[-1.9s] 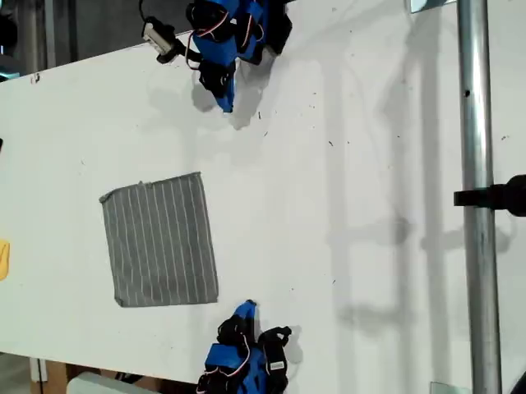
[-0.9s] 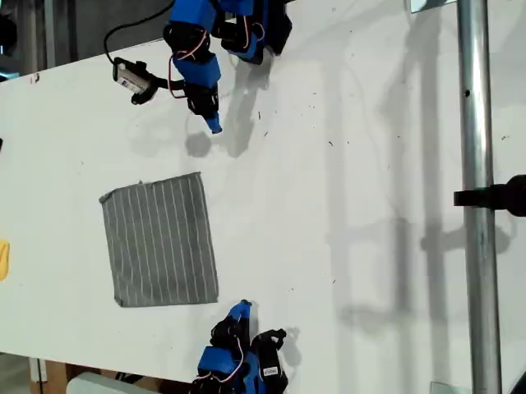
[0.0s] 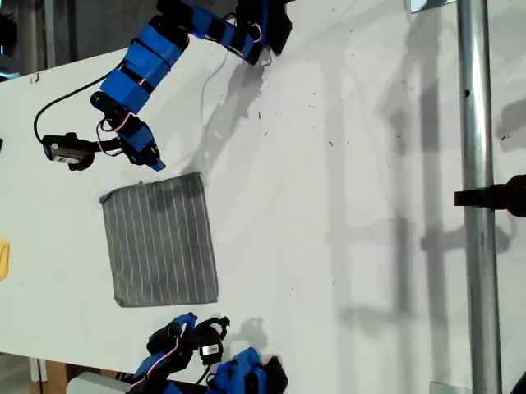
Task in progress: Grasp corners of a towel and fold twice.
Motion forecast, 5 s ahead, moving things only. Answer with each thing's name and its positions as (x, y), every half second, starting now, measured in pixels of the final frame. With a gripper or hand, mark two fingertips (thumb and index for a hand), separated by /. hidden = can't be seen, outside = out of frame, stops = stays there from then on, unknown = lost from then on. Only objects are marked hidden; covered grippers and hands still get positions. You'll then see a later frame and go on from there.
grey striped towel: (159, 242) (159, 242) (159, 242) (160, 242) (163, 240) (173, 236) (173, 235) (174, 235) (174, 234) (176, 233) (199, 236)
robot's left gripper: (191, 313)/(191, 313) (189, 312)/(189, 312) (188, 311)/(188, 311) (188, 309)/(188, 309) (188, 309)/(188, 309) (199, 302)/(199, 302) (193, 297)/(189, 284) (202, 293)/(200, 277) (219, 294)/(218, 279) (219, 289)/(219, 289) (237, 287)/(237, 286)
robot's right gripper: (158, 161)/(158, 161) (160, 167)/(165, 182) (183, 174)/(192, 189) (190, 174)/(199, 188) (196, 176)/(196, 177) (217, 181)/(217, 181) (219, 180)/(219, 180) (218, 180)/(218, 180) (215, 180)/(215, 180) (217, 177)/(217, 177) (232, 176)/(232, 176)

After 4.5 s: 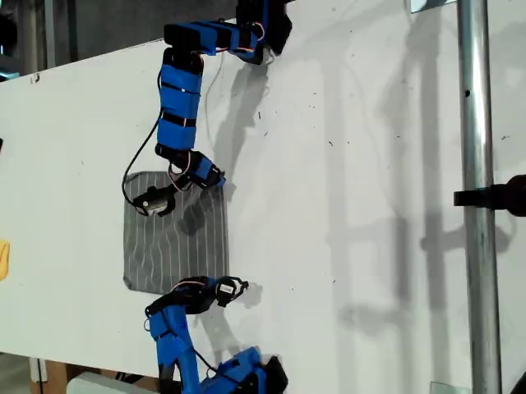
grey striped towel: (176, 233) (200, 236) (221, 234) (196, 235) (184, 234) (185, 232) (187, 230) (187, 229) (187, 229) (191, 219) (198, 203)
human hand: outside outside outside (510, 53)/(519, 71) outside outside outside outside (496, 88)/(514, 97) outside outside
robot's left gripper: (219, 289)/(219, 288) (239, 287)/(239, 286) (263, 291)/(263, 290) (201, 292)/(201, 291) (167, 299)/(167, 298) (197, 290)/(197, 289) (196, 300)/(191, 284) (209, 310)/(209, 310) (234, 295)/(234, 295) stops
robot's right gripper: (217, 177)/(217, 177) (234, 176)/(234, 176) (251, 174)/(251, 174) (180, 174)/(180, 174) (152, 172)/(152, 172) (191, 170)/(191, 170) (182, 153)/(187, 172) (186, 102)/(181, 127) (186, 136)/(180, 161) (186, 170)/(185, 173) (196, 105)/(196, 106)

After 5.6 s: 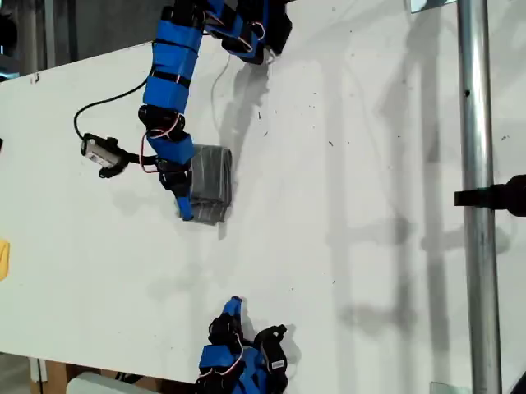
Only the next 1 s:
robot's left gripper: (238, 298)/(238, 298) (245, 302)/(245, 302) (248, 302)/(248, 302)
robot's right gripper: (183, 198)/(181, 211) (207, 131)/(207, 131) (236, 102)/(235, 103)

